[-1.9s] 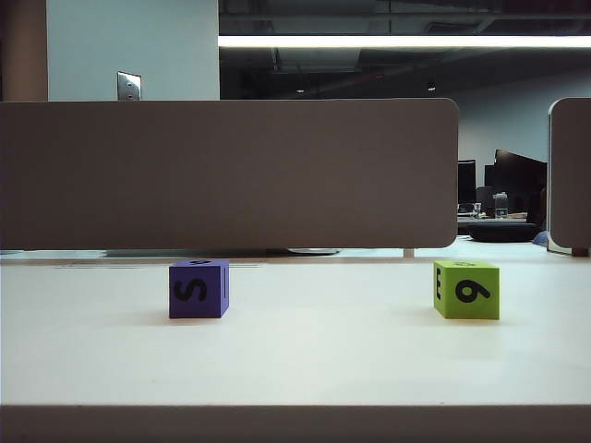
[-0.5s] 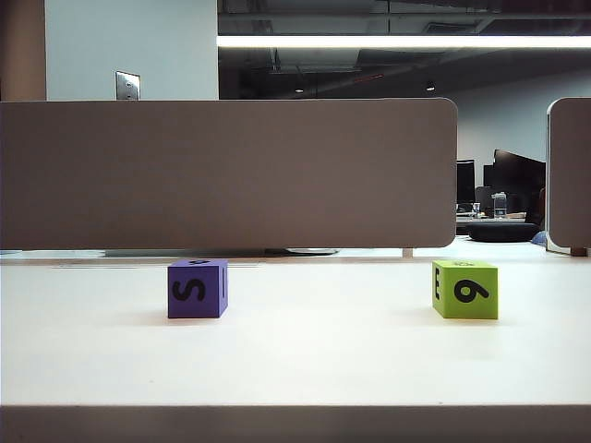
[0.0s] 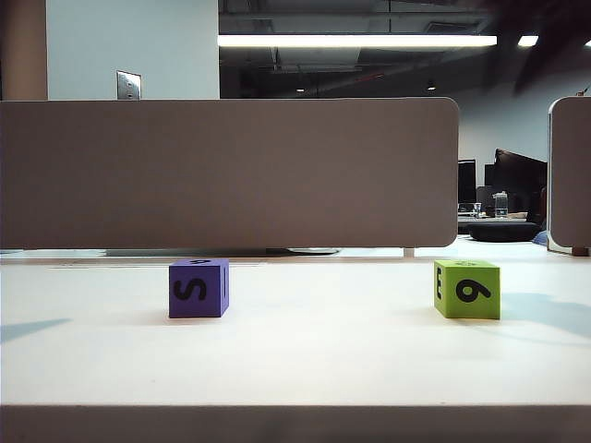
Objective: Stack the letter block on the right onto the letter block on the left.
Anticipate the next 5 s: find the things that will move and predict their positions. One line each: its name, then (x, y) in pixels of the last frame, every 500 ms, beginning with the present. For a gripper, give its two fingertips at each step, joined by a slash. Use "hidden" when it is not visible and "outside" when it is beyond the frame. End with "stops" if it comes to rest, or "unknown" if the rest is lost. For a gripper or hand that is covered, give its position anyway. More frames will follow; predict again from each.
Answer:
green letter block: (466, 290) (466, 290) (464, 287) (461, 285) (467, 289) (468, 290) (472, 290) (425, 248) (270, 187) (209, 199) (211, 225)
robot's left gripper: outside (77, 12)/(77, 12) (91, 9)/(91, 9) outside outside outside outside outside outside outside outside
robot's right gripper: (494, 88)/(525, 89) (440, 223)/(518, 224) (433, 262)/(512, 266) (424, 265)/(503, 273) (418, 261)/(497, 269) (421, 252)/(499, 257) (435, 297)/(515, 298) (420, 272)/(468, 278) (238, 139)/(275, 151) (194, 212)/(233, 209) (196, 231)/(234, 227)

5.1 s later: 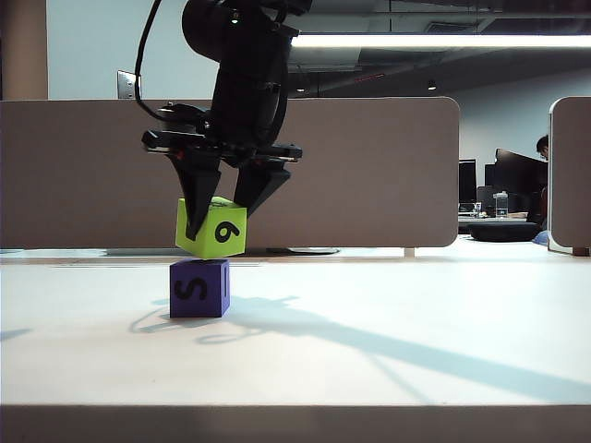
green letter block: (211, 228) (203, 239) stops
robot's left gripper: outside outside outside outside outside outside (9, 200)/(9, 200) outside outside stops
robot's right gripper: (194, 233)/(232, 230) (180, 231)/(231, 228) (216, 117)/(264, 121) (368, 49)/(370, 49) outside outside outside outside outside stops

